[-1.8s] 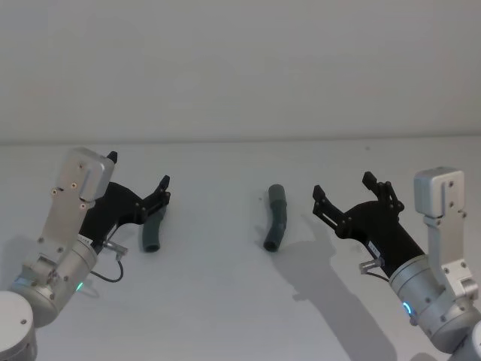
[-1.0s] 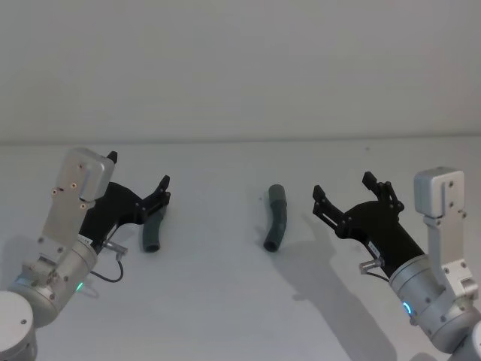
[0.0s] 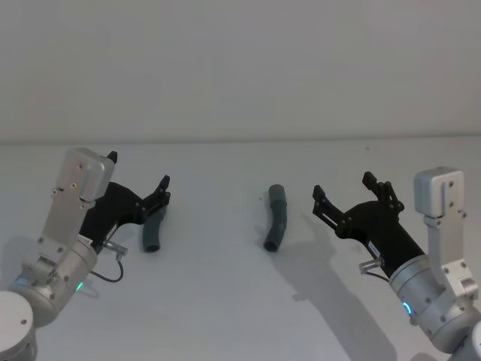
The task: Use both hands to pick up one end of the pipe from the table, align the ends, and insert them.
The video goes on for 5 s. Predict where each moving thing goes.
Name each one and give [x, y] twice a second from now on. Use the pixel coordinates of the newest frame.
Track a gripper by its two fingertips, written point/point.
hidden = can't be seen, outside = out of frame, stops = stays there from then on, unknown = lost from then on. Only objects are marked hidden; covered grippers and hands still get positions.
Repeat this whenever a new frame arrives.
left gripper: [113, 153]/[167, 177] [113, 153]/[167, 177] [119, 143]/[171, 167] [123, 130]/[175, 153] [111, 131]/[164, 154] [101, 153]/[154, 173] [93, 178]/[146, 196] [97, 196]/[150, 214] [107, 198]/[160, 216] [116, 198]/[167, 215] [121, 200]/[170, 215]

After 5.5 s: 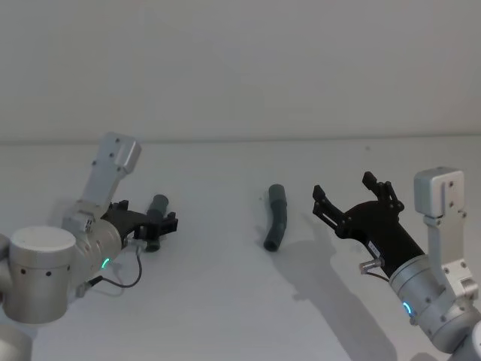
left gripper: [125, 202]/[174, 214] [125, 205]/[172, 217] [124, 208]/[171, 219] [124, 210]/[169, 220] [126, 210]/[168, 220] [129, 210]/[166, 219] [132, 211]/[164, 219] [134, 211]/[162, 219] [136, 212]/[161, 218] stops

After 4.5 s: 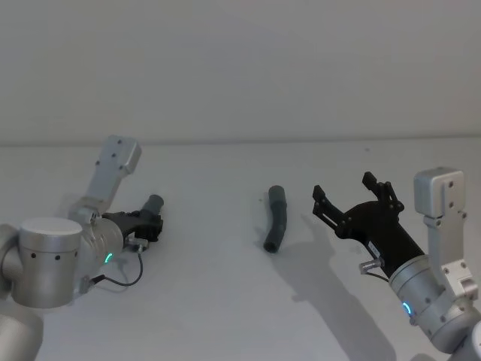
right gripper: [317, 187]/[368, 173] [315, 185]/[365, 173] [313, 184]/[363, 173] [292, 188]/[340, 178] [273, 192]/[319, 182] [262, 194]/[307, 185] [259, 201]/[303, 192] [259, 211]/[302, 202] [259, 211]/[298, 203] [264, 212]/[291, 204] [268, 212]/[286, 205]

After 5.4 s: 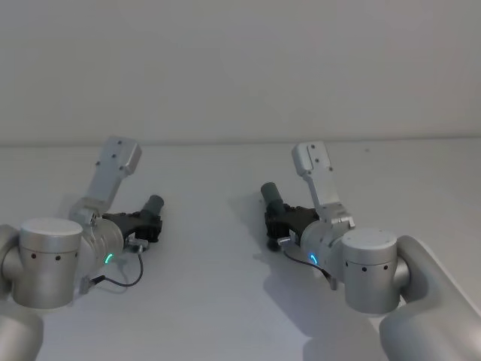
dark hose with white connector: [149, 218] [149, 219] [160, 196] [172, 174] [179, 169] [182, 169] [185, 171] [189, 172] [192, 174] [195, 175] [198, 177]
dark curved hose: [275, 216] [275, 216] [276, 215] [277, 215] [293, 196] [305, 173] [312, 172] [319, 176] [324, 179] stops
left gripper: [139, 213]/[158, 218] [139, 214]/[158, 219] [152, 190]/[170, 198] [166, 166]/[182, 178] [174, 160]/[188, 176] [177, 160]/[189, 178] [181, 160]/[191, 180] [186, 160]/[194, 182] [190, 161]/[197, 185] [194, 163]/[200, 186] [198, 164]/[203, 188]
right gripper: [268, 212]/[286, 205] [268, 212]/[286, 205] [268, 211]/[286, 205] [269, 211]/[287, 204] [282, 196]/[299, 185] [290, 172]/[305, 159] [298, 172]/[311, 157] [308, 178]/[317, 160] [315, 184]/[322, 163] stops

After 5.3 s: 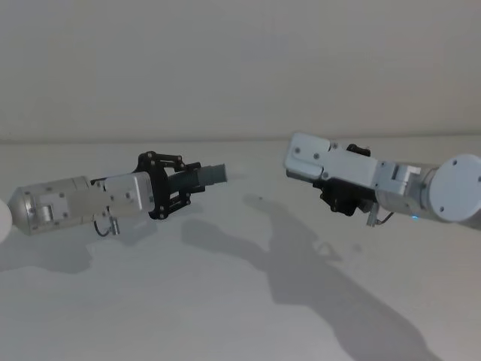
dark curved hose: [322, 178] [310, 181] [299, 183] [289, 182] [285, 177] [282, 172] [287, 168] [294, 164] [301, 160] [302, 159] [303, 157]
right gripper: [313, 184]/[319, 162] [301, 188]/[307, 165] [290, 191]/[294, 169] [280, 191]/[284, 168] [276, 187]/[280, 164] [273, 181]/[276, 158] [277, 175]/[282, 153] [283, 170]/[289, 147] [289, 164]/[296, 141] stops

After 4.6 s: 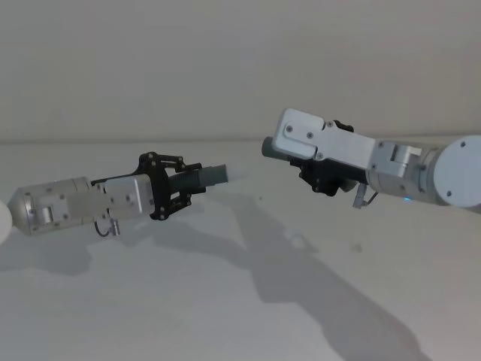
dark curved hose: [302, 159] [303, 156] [308, 157] [309, 167] [298, 167] [290, 164] [286, 162] stops
right gripper: [290, 163]/[298, 141] [290, 161]/[296, 138] [298, 167]/[299, 143] [301, 178]/[298, 155] [290, 179]/[287, 156] [283, 176]/[279, 153] [278, 175]/[274, 152] stops

